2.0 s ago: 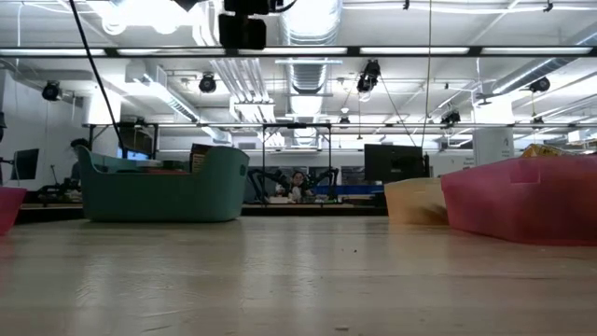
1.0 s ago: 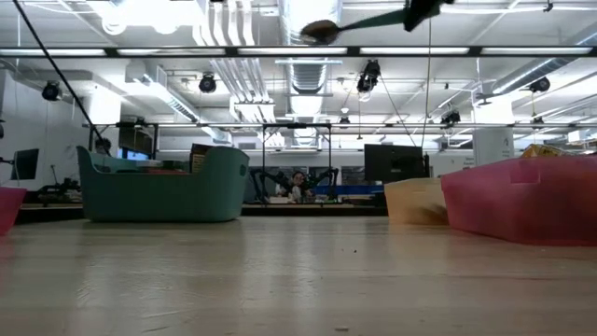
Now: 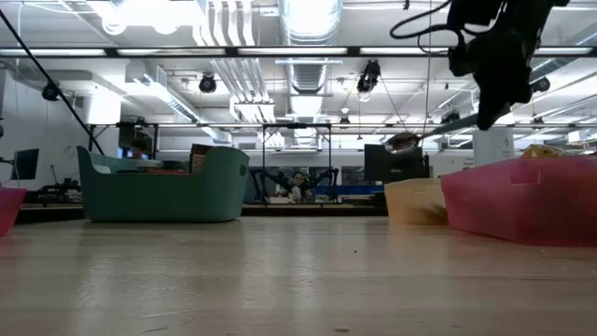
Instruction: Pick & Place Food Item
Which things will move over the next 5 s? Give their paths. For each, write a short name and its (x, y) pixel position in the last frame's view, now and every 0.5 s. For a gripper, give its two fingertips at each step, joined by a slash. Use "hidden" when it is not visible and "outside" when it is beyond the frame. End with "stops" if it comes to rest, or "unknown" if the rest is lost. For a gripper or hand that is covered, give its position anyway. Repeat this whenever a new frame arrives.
metal spoon with teal handle: (446, 129) (454, 165) (446, 190) (432, 197) (431, 200) (432, 201) (432, 211) stops
translucent orange container: (444, 201) (443, 201) (442, 201) (423, 201) stops
robot's left gripper: outside outside outside outside outside outside outside outside outside outside (192, 21)/outside
robot's right gripper: (481, 126)/(482, 128) (488, 159)/(489, 160) (486, 185)/(487, 185) (460, 199)/(461, 199) (466, 211)/(467, 212) (467, 210)/(469, 212) (470, 204)/(473, 201) (459, 198)/(461, 196) (460, 195)/(467, 192) (418, 99)/(428, 112) outside/(437, 18)

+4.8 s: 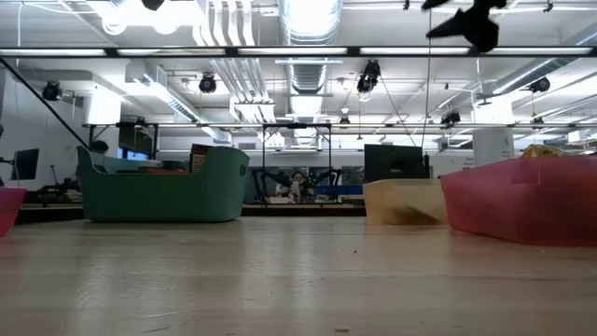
robot's left gripper: outside (187, 38)/(184, 8) (155, 56)/(145, 22) (153, 95)/(144, 66) (156, 116)/(144, 89) (150, 108)/(127, 82) (150, 112)/(128, 85) stops
robot's right gripper: (420, 15)/(424, 39) outside/(448, 9) outside/(456, 5) (487, 0)/(471, 35) (503, 4)/(477, 40) (506, 8)/(480, 46) stops

